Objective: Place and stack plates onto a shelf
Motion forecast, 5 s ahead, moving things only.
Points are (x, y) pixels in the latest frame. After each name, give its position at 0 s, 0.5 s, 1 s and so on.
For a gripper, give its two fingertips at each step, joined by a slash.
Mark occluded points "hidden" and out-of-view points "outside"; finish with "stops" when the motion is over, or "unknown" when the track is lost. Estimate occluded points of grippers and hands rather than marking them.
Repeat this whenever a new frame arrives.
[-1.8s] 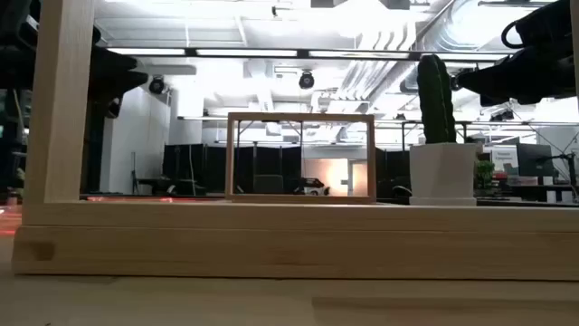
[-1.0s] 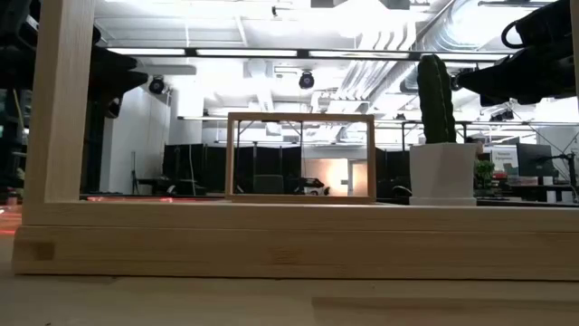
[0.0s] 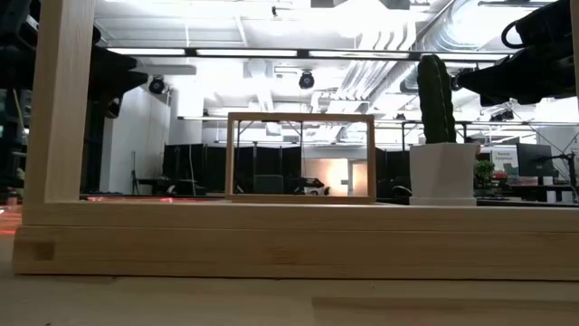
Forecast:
robot's right gripper: (456, 84)/(456, 84) (456, 84)/(456, 84) outside (441, 5)/(441, 5) outside outside outside outside outside outside outside

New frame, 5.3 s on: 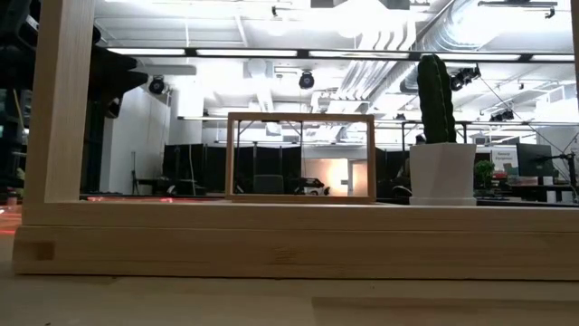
pink translucent plate: hidden hidden hidden hidden hidden (339, 128) (323, 154) (307, 179) (294, 200) (294, 206) (294, 206)
robot's right gripper: outside outside outside outside outside (382, 144)/(382, 144) (340, 182)/(340, 182) (342, 199)/(342, 199) (339, 198)/(347, 205) (330, 154)/(347, 175) (382, 42)/(390, 70)

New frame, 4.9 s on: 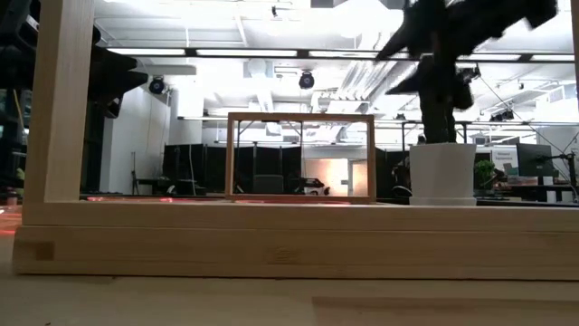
orange translucent plate: (52, 219) (52, 219) (52, 219) (52, 219) (52, 219) (52, 219) (52, 219) (77, 193) (137, 129) (214, 108) (299, 164)
robot's left gripper: (147, 77)/(137, 65) (148, 48)/(138, 31) (145, 25)/(139, 8) (131, 73)/(134, 54) (86, 172)/(97, 160) (103, 198)/(110, 192) (94, 216)/(99, 212) (97, 209)/(97, 209) (103, 153)/(103, 153) (202, 105)/(202, 105) (258, 162)/(258, 162)
robot's right gripper: (373, 64)/(384, 92) outside/(401, 7) outside/(403, 5) outside/(403, 5) outside/(403, 8) outside/(404, 14) outside/(404, 16) outside/(404, 18) outside/(405, 19) stops

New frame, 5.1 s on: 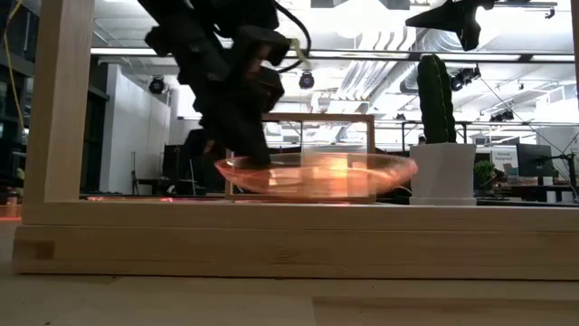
orange translucent plate: (316, 176) (316, 192) hidden hidden hidden hidden hidden hidden hidden hidden hidden
pink translucent plate: (152, 204) (152, 204) (152, 204) (152, 204) (152, 204) (152, 204) (152, 204) (151, 195) (149, 174) (165, 149) (252, 109)
robot's left gripper: (267, 168)/(267, 168) (266, 180)/(267, 179) (268, 155)/(275, 146) (238, 17)/(242, 4) (151, 130)/(158, 125) (137, 177)/(145, 175) (135, 201)/(146, 200) (137, 209)/(143, 208) (144, 185)/(144, 185) (125, 135)/(125, 135) (213, 116)/(213, 116)
robot's right gripper: outside/(406, 22) (403, 1)/(406, 24) (403, 1)/(406, 24) (403, 0)/(406, 24) (403, 1)/(406, 25) (404, 3)/(407, 27) (404, 7)/(408, 30) (405, 8)/(408, 32) (406, 15)/(410, 37) stops

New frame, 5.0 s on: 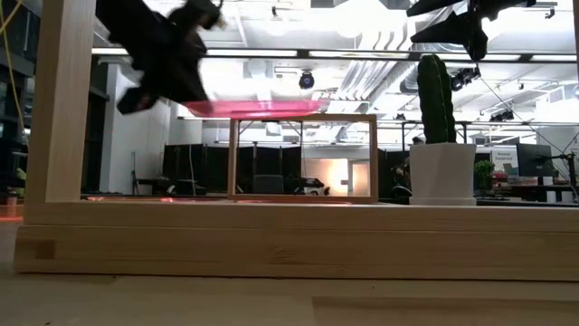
pink translucent plate: (252, 109) (299, 161) (296, 184) (295, 193) (305, 195) (312, 197) (313, 200) stops
robot's left gripper: (213, 116)/(213, 116) (255, 166)/(255, 166) (244, 182)/(244, 182) (241, 183)/(246, 180) (248, 183)/(265, 171) (233, 183)/(252, 171) (225, 28)/(231, 3) (162, 72)/(175, 64) (120, 150)/(127, 153) (135, 181)/(139, 188) (137, 196)/(141, 204)
robot's right gripper: (406, 17)/(411, 39) (406, 18)/(411, 40) (407, 19)/(411, 40) (407, 19)/(411, 40) (406, 19)/(411, 40) (406, 19)/(411, 40) (405, 20)/(410, 41) (396, 30)/(403, 50) stops

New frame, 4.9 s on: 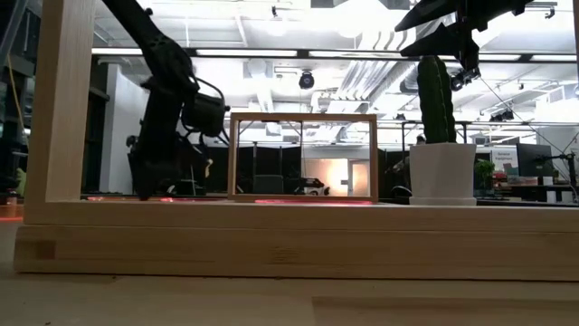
orange translucent plate: (128, 200) (128, 200) (132, 196) (142, 130) (231, 15) (274, 15) (293, 86) (299, 132) (305, 132) (318, 205) hidden
robot's left gripper: (139, 192)/(142, 200) (136, 199)/(139, 206) (137, 194)/(137, 194) (151, 118)/(151, 118) outside outside (228, 97)/(228, 97) (221, 145)/(221, 145) (204, 151)/(204, 151) (244, 140)/(231, 147) (246, 119)/(229, 125)

